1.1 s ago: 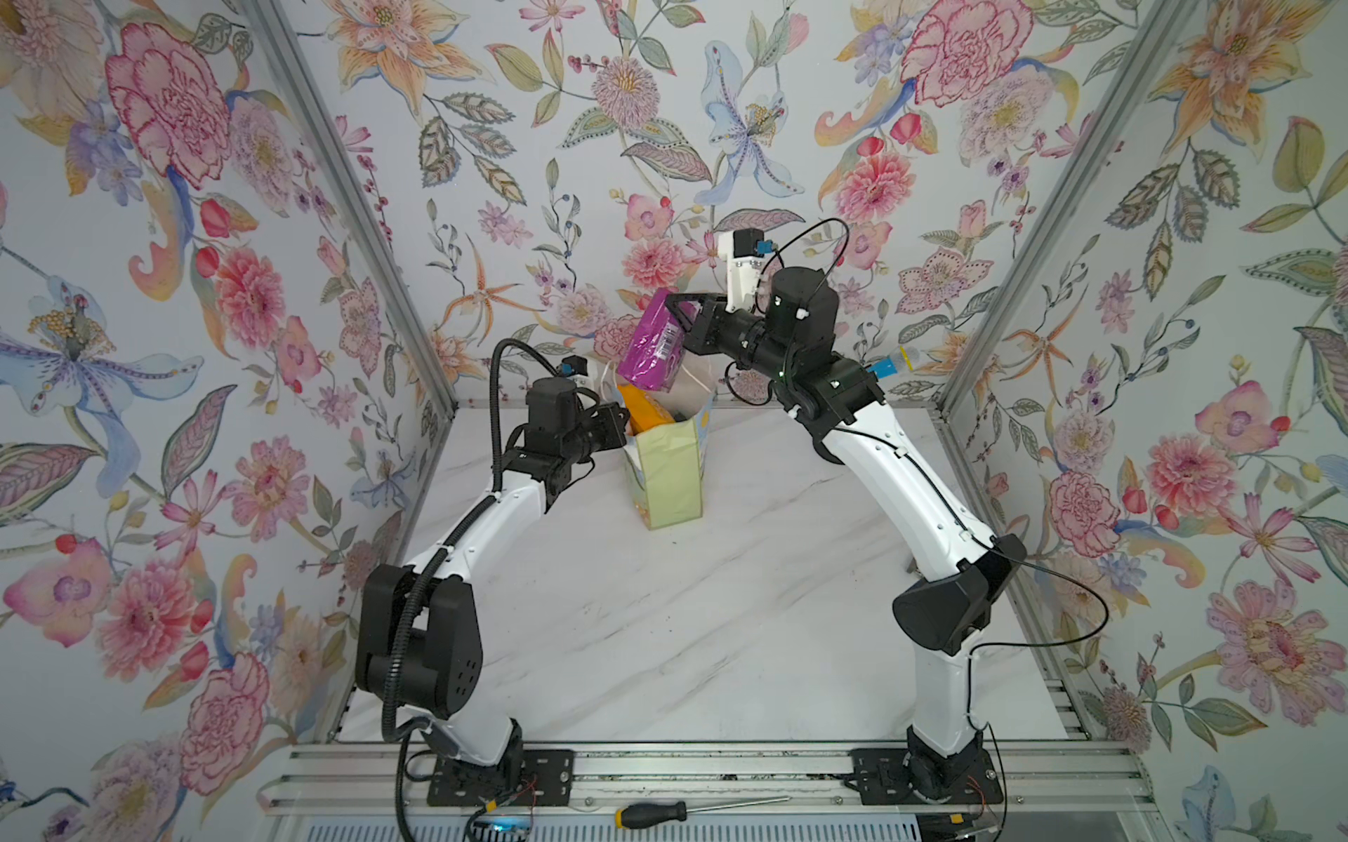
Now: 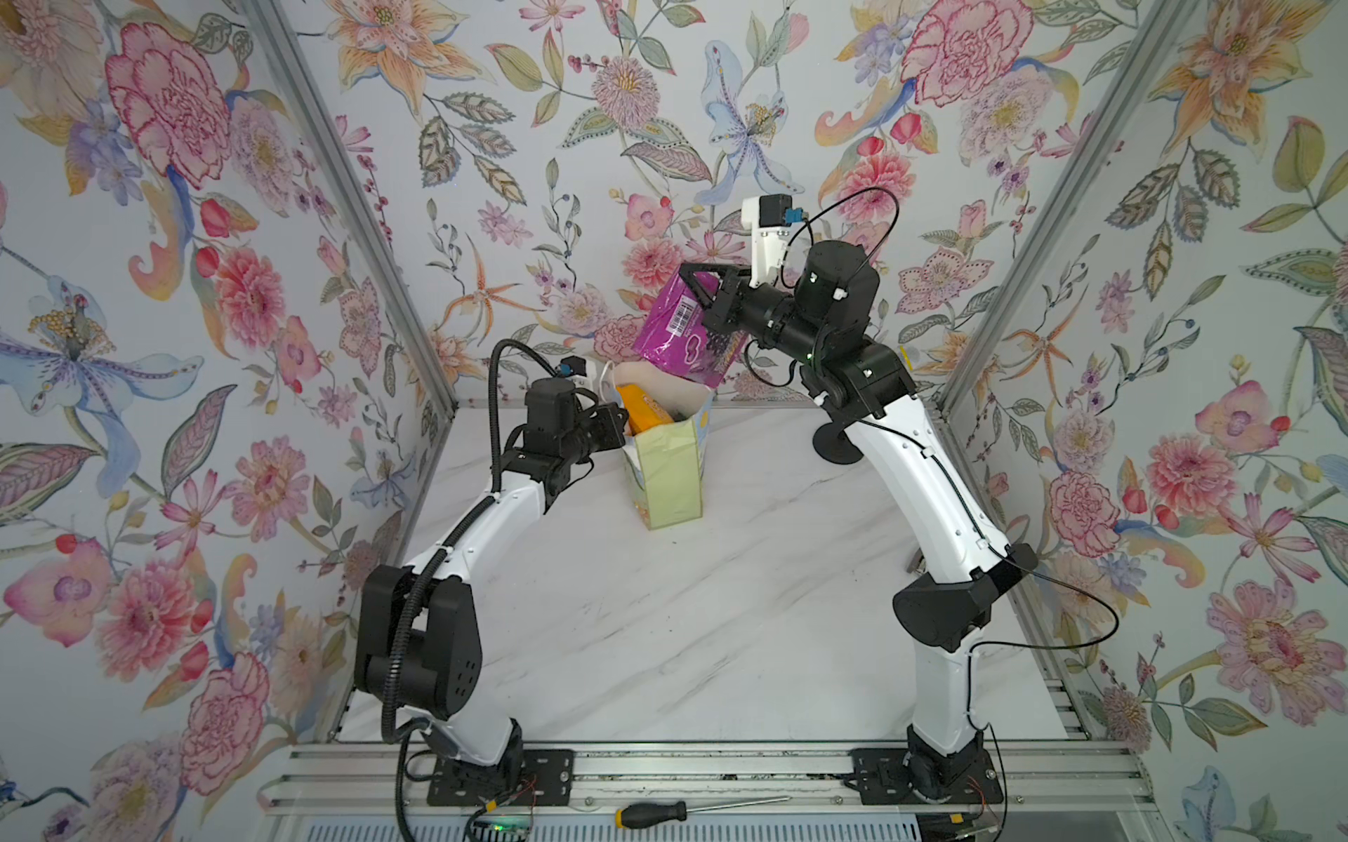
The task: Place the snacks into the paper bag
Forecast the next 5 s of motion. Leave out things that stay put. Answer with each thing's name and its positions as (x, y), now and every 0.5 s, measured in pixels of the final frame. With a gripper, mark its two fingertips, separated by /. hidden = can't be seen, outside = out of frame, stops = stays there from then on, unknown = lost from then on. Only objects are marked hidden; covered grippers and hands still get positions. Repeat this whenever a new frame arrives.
purple snack pouch: (687, 328) (633, 327) (652, 347) (649, 352) (640, 361) (643, 379) (635, 398) (641, 402) (660, 401) (678, 400) (676, 402)
robot's right gripper: (680, 268)/(681, 268) (650, 275)/(651, 275) (659, 294)/(659, 294) (640, 305)/(641, 305) (646, 309)/(646, 309) (630, 338)/(630, 338) (601, 371)/(601, 371) (633, 343)/(633, 342) (678, 341)/(678, 341) (661, 355)/(676, 357) (660, 339)/(678, 335)

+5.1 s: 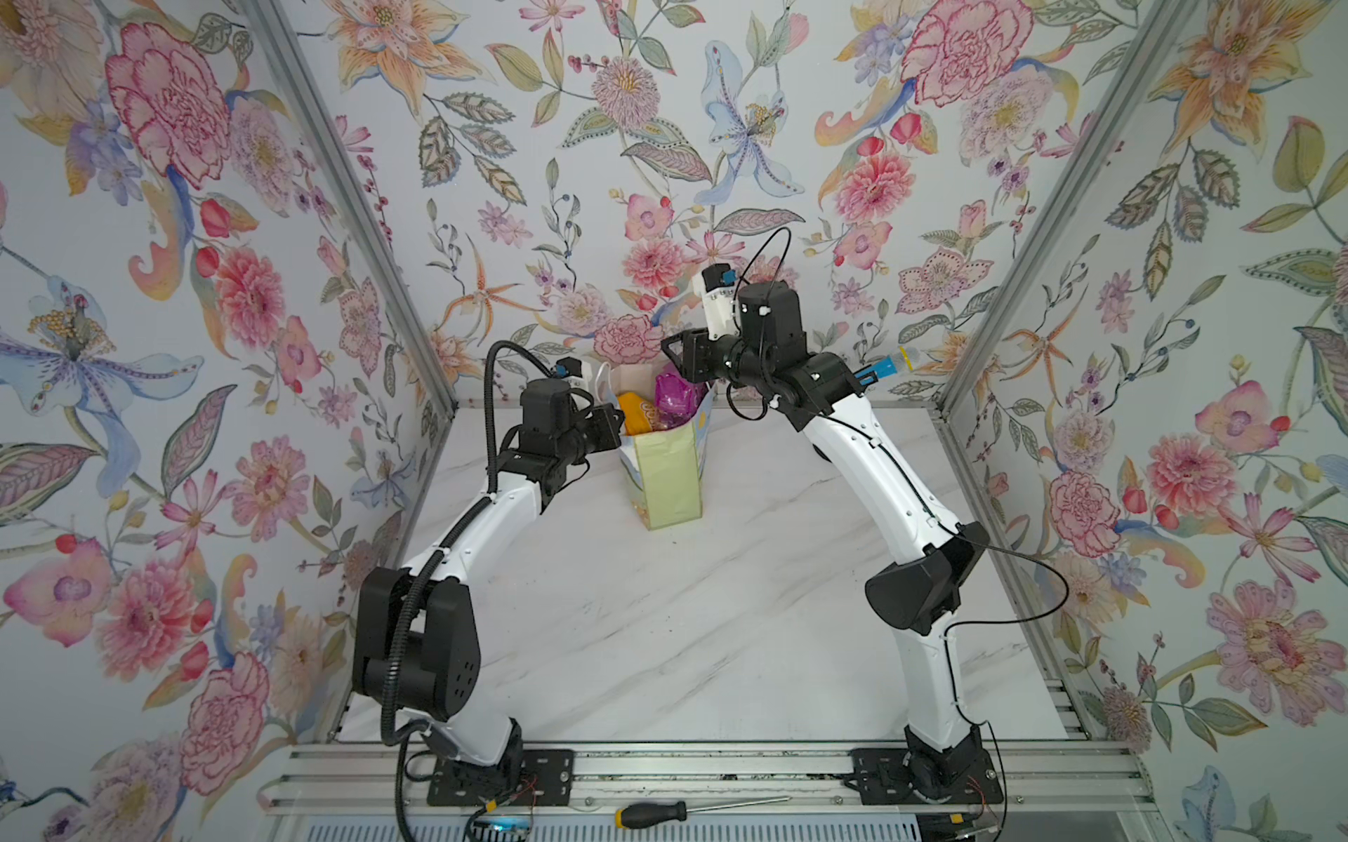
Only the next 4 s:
robot's left gripper: (623, 415)/(624, 415) (623, 415)/(624, 415) (623, 416)/(624, 416) (616, 400)/(637, 396) (612, 386)/(652, 382) (583, 377)/(633, 389) (481, 486)/(545, 479) (465, 541)/(524, 531) (469, 528)/(526, 519)
robot's right gripper: (662, 344)/(681, 341) (666, 385)/(677, 382) (659, 400)/(673, 396) (657, 380)/(684, 375) (668, 328)/(714, 320) (733, 363)/(784, 355) (831, 497)/(887, 494) (870, 536)/(927, 542) (857, 523)/(911, 523)

